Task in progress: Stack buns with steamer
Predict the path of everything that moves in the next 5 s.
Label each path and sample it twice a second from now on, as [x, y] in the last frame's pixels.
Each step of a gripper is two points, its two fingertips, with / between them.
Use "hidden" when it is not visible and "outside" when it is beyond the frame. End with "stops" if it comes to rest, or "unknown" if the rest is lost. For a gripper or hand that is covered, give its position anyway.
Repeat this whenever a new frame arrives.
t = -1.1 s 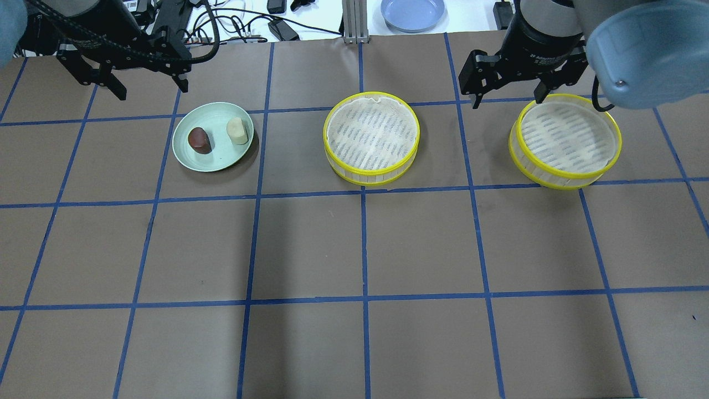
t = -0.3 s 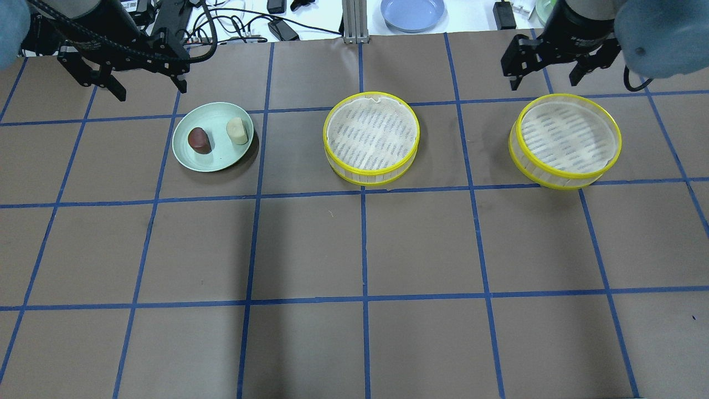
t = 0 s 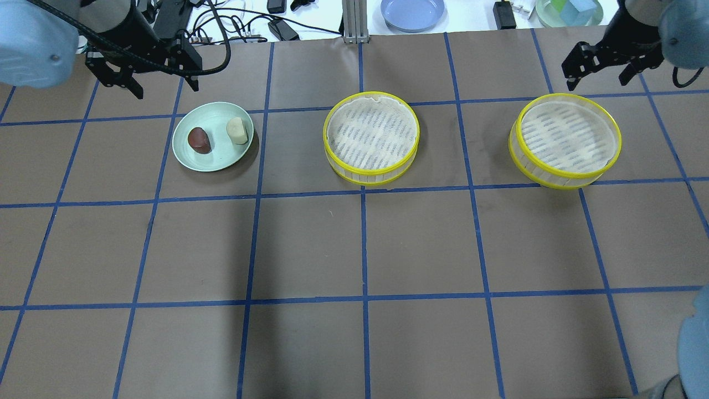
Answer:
white bun: [237, 131] [237, 131] [237, 131] [237, 131] [237, 131] [281, 109] [323, 101] [343, 117] [352, 126] [369, 122] hidden
yellow-rimmed steamer basket: [565, 141] [565, 141] [565, 141] [566, 139] [566, 137] [557, 120] [536, 105] [504, 99] [473, 98] [417, 102] [377, 110]
robot's left gripper: [144, 95]/[195, 87] [180, 103]/[220, 94] [204, 121]/[233, 113] [221, 132]/[246, 123] [232, 125]/[237, 124] [265, 92]/[268, 90] [329, 100]/[332, 99] [333, 115]/[353, 98] [320, 109]/[351, 84] [239, 95]/[274, 80] [184, 118]/[220, 108]
robot's right gripper: [570, 87]/[619, 82] [595, 108]/[636, 104] [601, 130]/[630, 127] [607, 131]/[613, 131] [611, 125]/[615, 125] [608, 106]/[612, 106] [587, 94]/[591, 94] [548, 92]/[552, 92] [517, 95]/[522, 95] [460, 103]/[464, 104] [425, 114]/[429, 115]

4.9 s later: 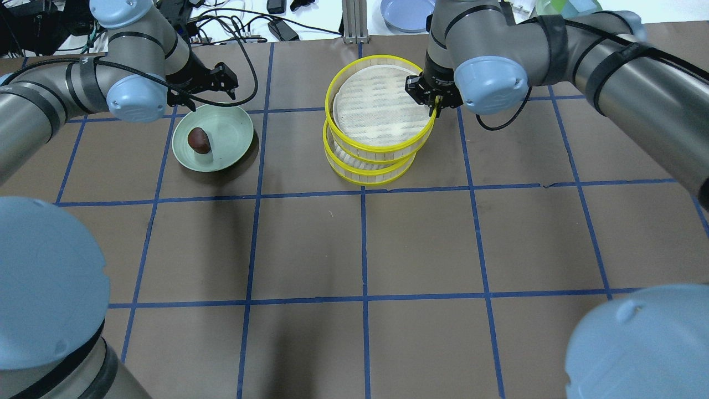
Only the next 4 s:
brown bun: [199, 140] [199, 140] [200, 139] [211, 119] [257, 88] [320, 92] [362, 96] [379, 99] [382, 100]
yellow-rimmed steamer basket: [380, 109] [371, 114] [370, 117] stops
robot's left gripper: [191, 110]/[227, 100] [180, 135]/[214, 126] [191, 147]/[214, 140] [205, 120]/[212, 116] [267, 84]/[271, 80] [333, 86]/[338, 80] [345, 102]/[363, 80] [305, 94]/[339, 69] [212, 83]/[254, 70]
robot's right gripper: [431, 113]/[435, 113] [420, 119]/[424, 119] [420, 125]/[424, 126] [418, 127]/[428, 128] [421, 106]/[459, 110] [486, 94]/[542, 90] [498, 94]/[559, 88] [473, 101]/[535, 95] [474, 104]/[535, 98]

